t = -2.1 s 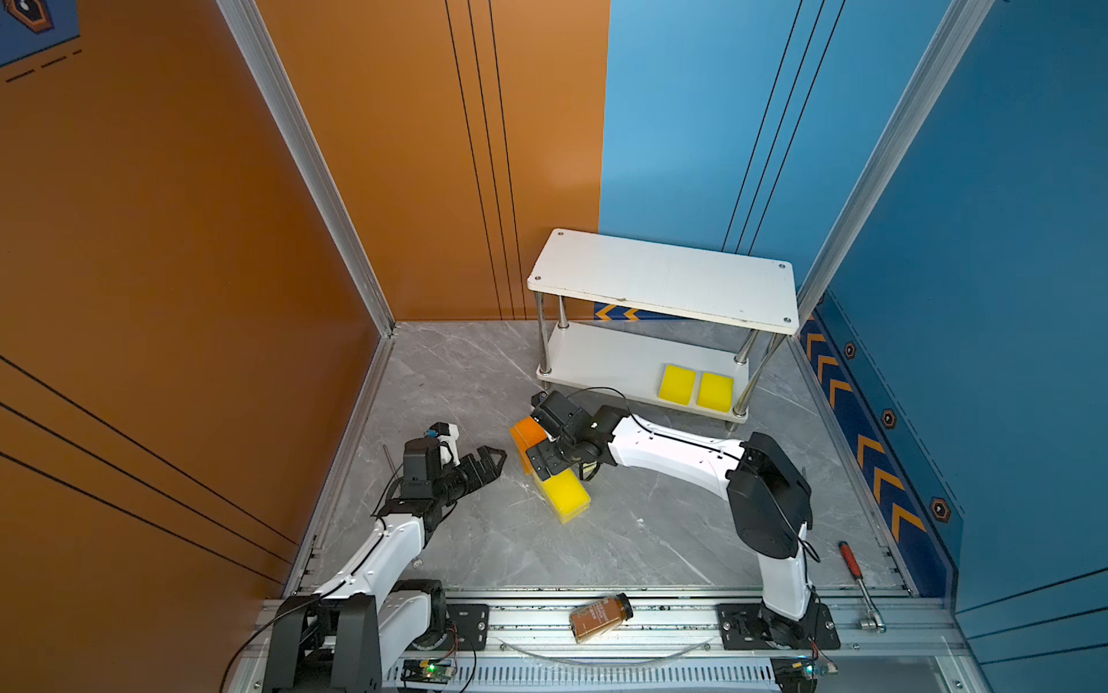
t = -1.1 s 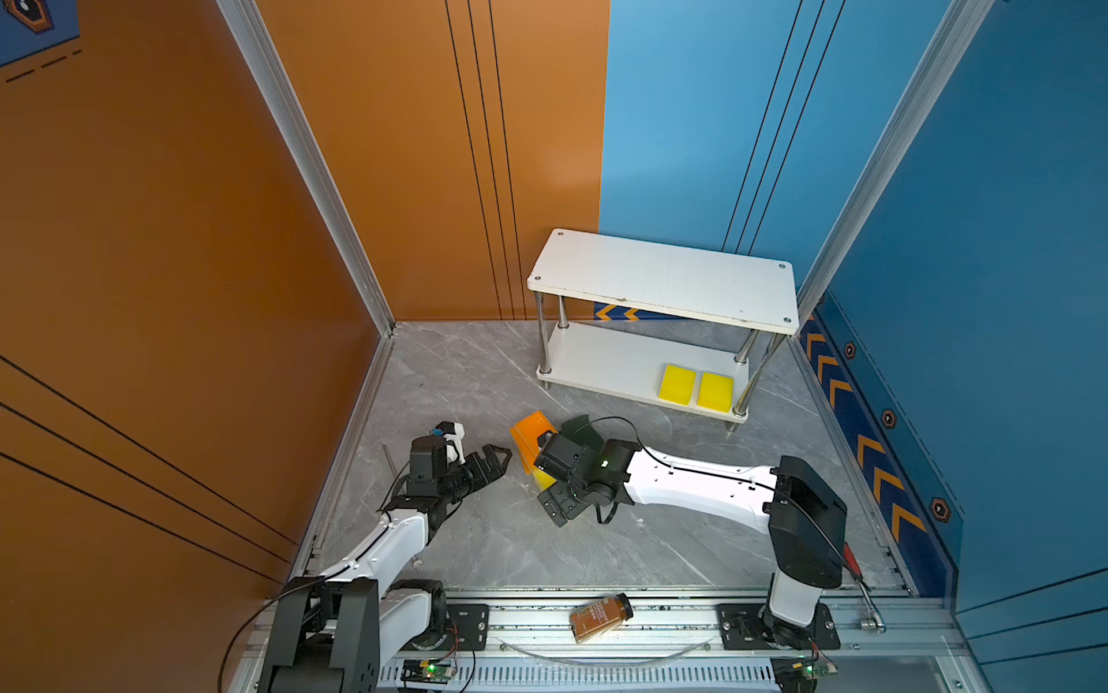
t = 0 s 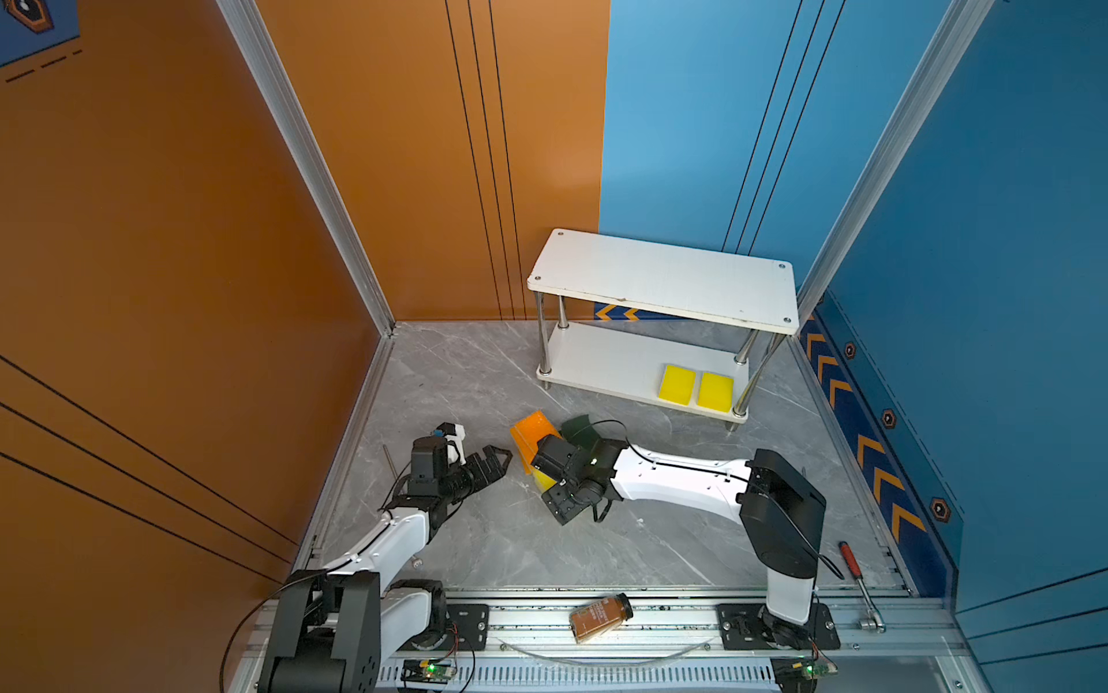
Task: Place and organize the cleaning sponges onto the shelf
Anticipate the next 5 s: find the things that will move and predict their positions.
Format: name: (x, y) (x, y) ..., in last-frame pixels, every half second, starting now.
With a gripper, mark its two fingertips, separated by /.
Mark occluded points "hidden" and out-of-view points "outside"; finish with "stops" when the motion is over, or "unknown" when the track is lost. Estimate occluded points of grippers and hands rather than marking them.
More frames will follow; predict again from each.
yellow sponge: (561, 490) (559, 487) (561, 470) (591, 422) hidden hidden hidden hidden hidden hidden hidden
robot's right gripper: (556, 507)/(585, 484) (559, 504)/(582, 487) (562, 487)/(585, 472) (586, 445)/(612, 437) (611, 398)/(638, 399) (608, 384)/(633, 389) (622, 375)/(647, 381) stops

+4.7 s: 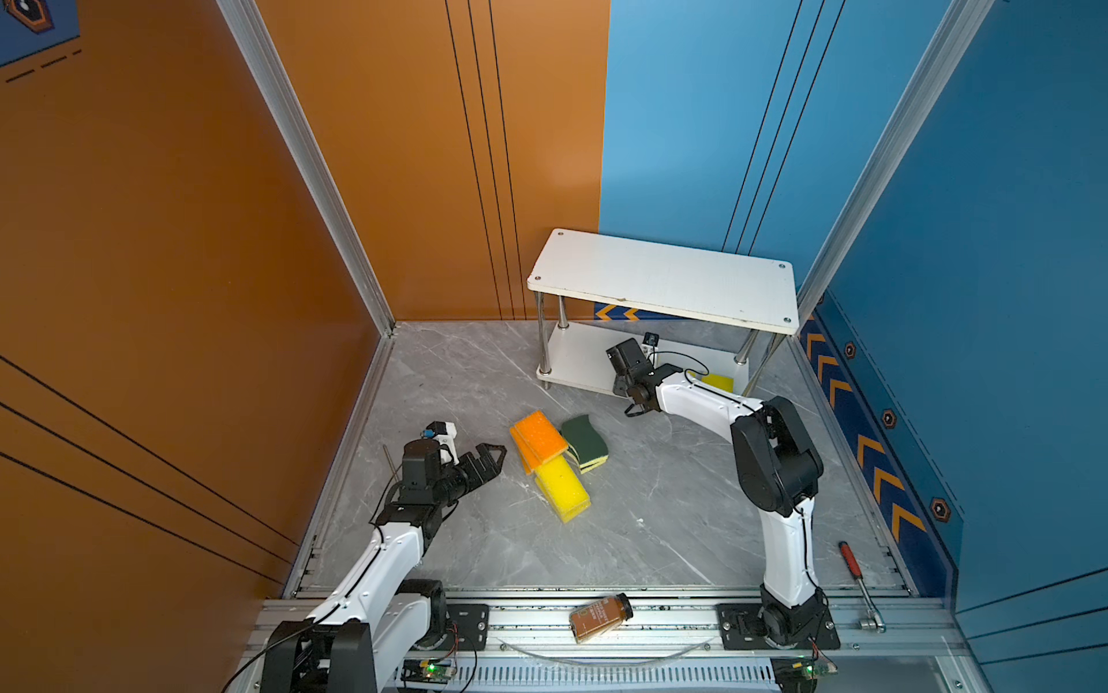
robot's left gripper: (477, 467)/(505, 450) (477, 467)/(505, 450) (478, 467)/(506, 450) (478, 467)/(506, 450) (478, 467)/(506, 450) (478, 467)/(507, 451) (482, 468)/(510, 451) (503, 471)/(533, 455) (515, 492)/(552, 476) stops
robot's right gripper: (626, 378)/(653, 385) (625, 378)/(654, 385) (625, 378)/(654, 385) (622, 379)/(652, 386) (623, 378)/(652, 384) (625, 373)/(659, 380) (617, 390)/(654, 389) (601, 453)/(634, 439) (596, 479)/(628, 460) (592, 481)/(625, 462) (578, 490)/(610, 468)

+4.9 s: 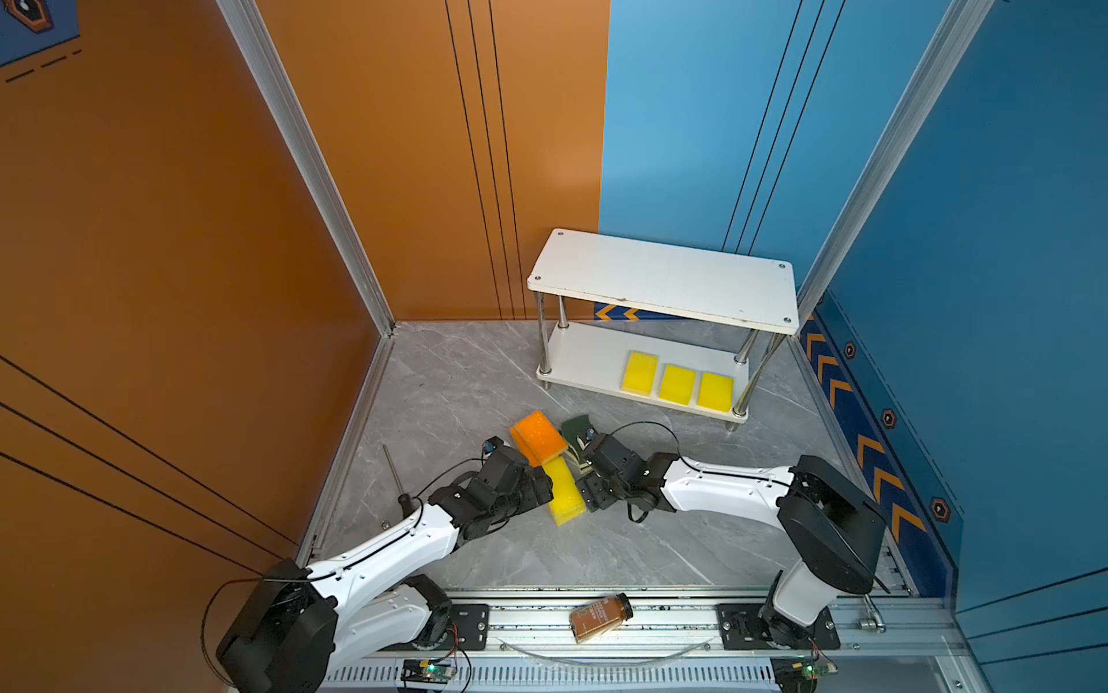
yellow sponge: (561, 490) (552, 494) (549, 495) hidden hidden hidden hidden hidden hidden (590, 433) (595, 407)
robot's left gripper: (513, 499)/(551, 483) (518, 499)/(556, 484) (524, 506)/(565, 497) (532, 507)/(576, 503) (525, 511)/(566, 508) (530, 511)/(570, 511) (534, 512)/(566, 512) (541, 507)/(571, 508) (561, 479)/(592, 483) (556, 449)/(587, 454) (565, 421)/(594, 429)
robot's right gripper: (582, 488)/(614, 467) (571, 497)/(601, 474) (608, 466)/(642, 452) (618, 468)/(652, 456) (619, 469)/(653, 458) (619, 470)/(653, 458) (617, 471)/(651, 460) (618, 471)/(652, 459) (623, 466)/(657, 457) stops

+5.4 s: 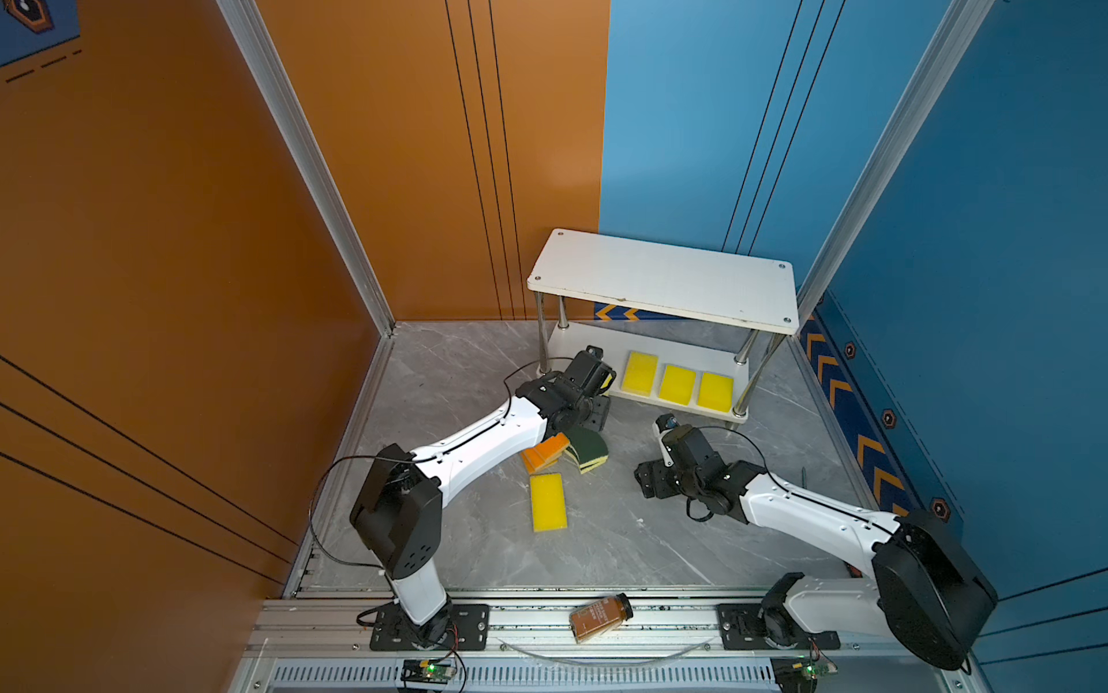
yellow sponge: (599, 386) (604, 376) (608, 368) stops
robot's left gripper: (574, 400)/(602, 408) (583, 381)/(609, 388) (590, 371)/(615, 378) (592, 374)/(616, 381) (594, 371)/(619, 377) (591, 373)/(616, 380) (590, 371)/(616, 378) (588, 370)/(618, 378) (581, 371)/(619, 381) (578, 379)/(619, 392) (536, 463)/(581, 471)

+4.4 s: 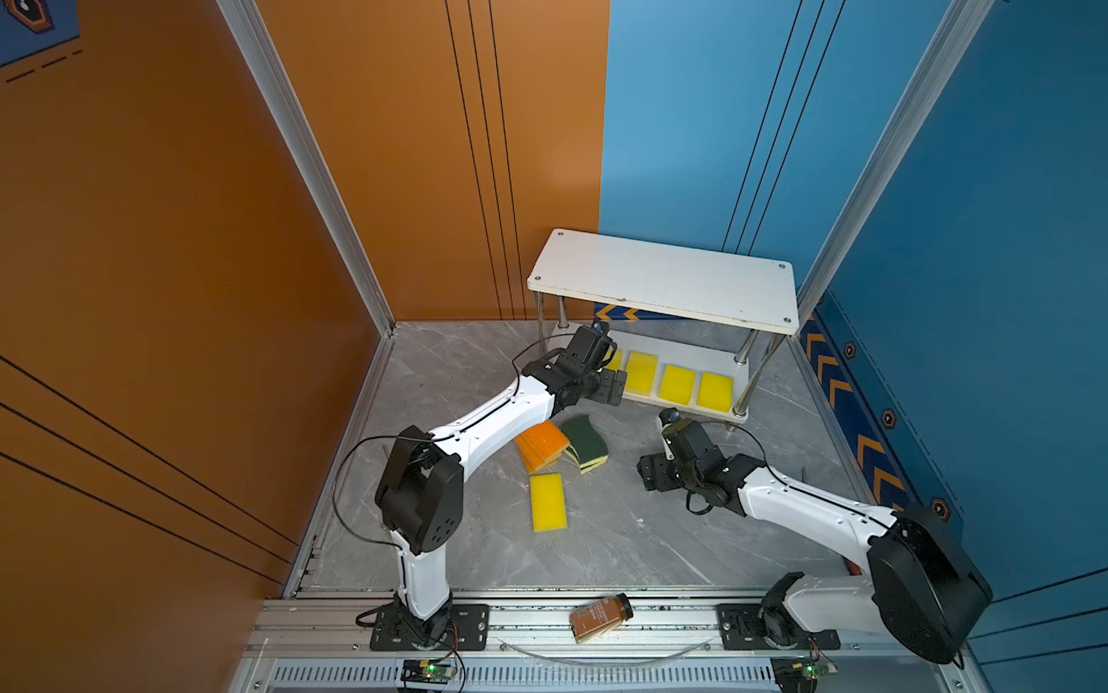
yellow sponge: (549, 502) (549, 502) (549, 502) (549, 502) (549, 502) (549, 501) hidden hidden (566, 410) (573, 381) (578, 362)
robot's left gripper: (580, 371)/(621, 383) (543, 444)/(588, 454) (527, 509)/(573, 511) (521, 522)/(567, 521) (525, 521)/(570, 522) (532, 520)/(565, 521) (539, 521)/(567, 523) (549, 502)/(578, 508) (543, 428)/(572, 434) (549, 401)/(574, 411) (557, 378)/(581, 387)
robot's right gripper: (641, 467)/(676, 460) (635, 465)/(670, 458) (625, 462)/(660, 454) (620, 467)/(656, 457) stops

